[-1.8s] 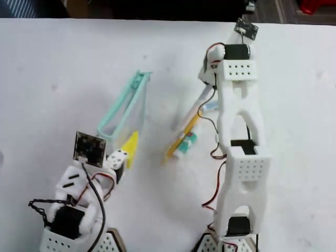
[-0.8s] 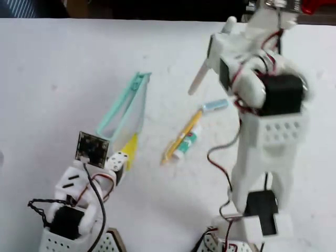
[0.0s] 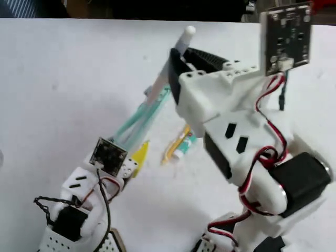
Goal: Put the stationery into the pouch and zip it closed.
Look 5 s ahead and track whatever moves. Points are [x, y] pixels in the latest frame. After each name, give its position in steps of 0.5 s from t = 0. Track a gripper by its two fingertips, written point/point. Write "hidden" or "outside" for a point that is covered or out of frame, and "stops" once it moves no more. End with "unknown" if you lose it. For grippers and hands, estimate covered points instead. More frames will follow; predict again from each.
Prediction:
translucent teal zipper pouch: [142, 121] [142, 121] [141, 121] [141, 121] [120, 120] stops
pale pink and grey pen: [170, 66] [154, 87] [142, 113] hidden hidden hidden hidden hidden hidden hidden hidden
orange-yellow pen: [182, 137] [182, 137] [182, 137] [182, 137] [182, 137] [182, 137] [182, 137] [182, 138] [182, 137] [183, 132] [183, 128]
left gripper: [149, 141]/[142, 136] [149, 141]/[142, 136] [148, 142]/[141, 137] [148, 142]/[141, 137] [129, 128]/[121, 127] stops
right gripper: [173, 49]/[187, 49] [154, 68]/[166, 68] [128, 90]/[147, 76] [130, 91]/[160, 74] [192, 75]/[217, 72] [188, 104]/[209, 104] [189, 114]/[206, 114] [190, 117]/[201, 119] [190, 114]/[199, 116] [189, 107]/[197, 109] [188, 100]/[196, 102]

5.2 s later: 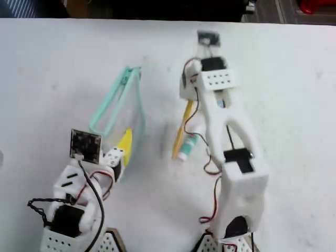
translucent teal zipper pouch: [121, 120] [134, 117] [139, 119] [138, 119] [138, 119] [137, 118] [136, 118] [136, 118] [134, 117] [135, 117] [141, 117]
orange-yellow pen: [184, 126] [197, 72] [159, 66] [150, 78] [142, 91] [140, 105] [140, 112] [140, 115] hidden hidden hidden
left gripper: [131, 128]/[123, 127] [148, 137]/[141, 133] [149, 138]/[142, 134] [149, 138]/[142, 134] [149, 139]/[142, 134] [149, 139]/[142, 134] [149, 139]/[142, 134] [149, 138]/[138, 133] [149, 138]/[128, 132] [149, 138]/[121, 131] [149, 138]/[123, 132]
right gripper: [187, 98]/[195, 99] [202, 36]/[214, 35] [159, 28]/[174, 25] [149, 46]/[162, 42] [138, 63]/[151, 59] [136, 84]/[147, 79] [138, 91]/[151, 84] [137, 92]/[153, 83] [135, 94]/[147, 86] [134, 91]/[143, 85] [142, 76]/[148, 73]

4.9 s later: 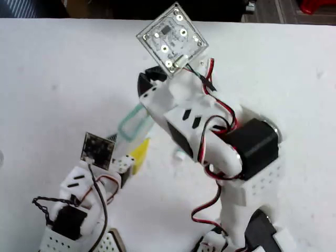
translucent teal zipper pouch: [141, 117] [141, 118] [142, 118] [142, 119] [142, 118] [143, 119] [141, 118] [139, 117] [136, 112] [131, 104] [145, 102]
pale pink and grey pen: hidden hidden hidden hidden hidden hidden hidden hidden hidden [141, 119] [152, 114]
orange-yellow pen: hidden hidden [145, 123] [145, 121] [146, 121] [147, 120] [145, 121] [142, 122] [136, 116] [132, 111] [144, 109]
left gripper: [149, 138]/[123, 132] [149, 138]/[123, 132] [149, 138]/[123, 132] [149, 138]/[123, 132] [149, 138]/[123, 132] [149, 138]/[123, 132] [148, 138]/[123, 132] [147, 137]/[123, 131] [139, 129]/[119, 126] [132, 120]/[110, 122] [143, 122]/[123, 123]
right gripper: [141, 73]/[147, 70] [146, 86]/[152, 83] [151, 99]/[157, 95] [151, 91]/[157, 86] [154, 99]/[159, 95] [158, 93]/[164, 88] [153, 91]/[159, 85] [155, 95]/[161, 91] [182, 72]/[189, 70] [187, 87]/[198, 86] [213, 88]/[232, 90]

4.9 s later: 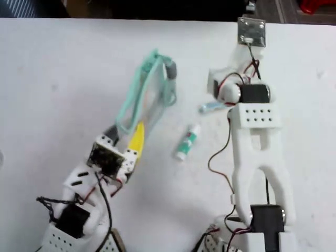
translucent teal zipper pouch: [144, 101] [147, 104] [151, 107] [157, 122] [139, 123] [136, 125] [140, 125] stops
orange-yellow pen: [144, 109] hidden hidden hidden hidden [140, 127] [144, 129] [144, 129] [144, 129] [144, 129] hidden
light blue eraser: [213, 107] [213, 107] [213, 107] [213, 107] [213, 107] [211, 106] [214, 102] [213, 102] [212, 98] [212, 103] [182, 80]
left gripper: [142, 121]/[121, 122] [146, 126]/[131, 125] [151, 131]/[140, 129] [154, 143]/[146, 139] [144, 136]/[137, 133] [142, 134]/[134, 132] [148, 137]/[140, 133] stops
right gripper: [213, 87]/[232, 88] [212, 93]/[231, 96] [211, 99]/[229, 103] [203, 105]/[223, 109] [209, 103]/[227, 109] [201, 105]/[220, 109] [207, 103]/[221, 109] [203, 96]/[219, 101] [205, 100]/[219, 106] [207, 100]/[216, 105] [175, 79]/[189, 78]

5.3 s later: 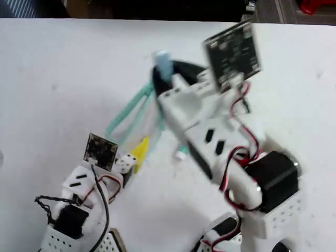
translucent teal zipper pouch: [140, 124] [139, 124] [141, 126] [141, 126] [138, 124] [131, 124] [124, 123] [124, 123] [127, 124] [135, 125] [143, 125]
light blue eraser: [164, 67] [148, 77] [137, 93] hidden hidden hidden hidden hidden hidden hidden hidden
green and white glue stick: [187, 143] hidden hidden hidden [187, 143] [187, 143] [187, 143] [186, 142] [182, 135] [178, 118] [173, 102]
left gripper: [149, 136]/[141, 132] [149, 136]/[141, 132] [149, 137]/[142, 133] [149, 138]/[142, 134] [149, 137]/[141, 133] [142, 132]/[134, 130] [135, 128]/[128, 127] [135, 128]/[128, 127] [139, 130]/[131, 128] [147, 135]/[139, 132] [155, 140]/[148, 135]
right gripper: [155, 67]/[172, 61] [140, 77]/[155, 71] [130, 91]/[143, 84] [135, 106]/[156, 92] [171, 91]/[199, 80] [191, 100]/[218, 97] [184, 125]/[207, 123] [178, 132]/[197, 130] [179, 124]/[192, 123] [174, 103]/[190, 102] [170, 82]/[188, 81]

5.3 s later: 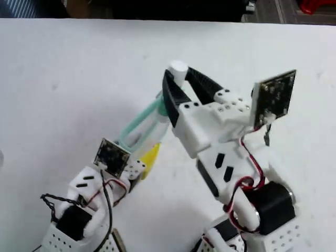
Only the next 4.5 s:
translucent teal zipper pouch: [148, 126] [149, 126] [149, 126] [149, 126] [149, 126] [147, 128] [147, 128] [147, 127] [158, 119] [169, 111]
left gripper: [160, 143]/[153, 138] [160, 143]/[153, 138] [160, 144]/[153, 139] [161, 144]/[153, 139] [160, 144]/[153, 139] [160, 145]/[153, 140] [158, 146]/[151, 140] [156, 146]/[149, 141] [140, 139]/[124, 134] [125, 132]/[100, 128]
right gripper: [167, 70]/[187, 68] [159, 81]/[184, 72] [152, 92]/[181, 76] [147, 103]/[178, 83] [150, 114]/[174, 103] [138, 120]/[164, 104] [139, 118]/[157, 107] [140, 116]/[150, 110] [154, 109]/[161, 104] [167, 103]/[173, 98]

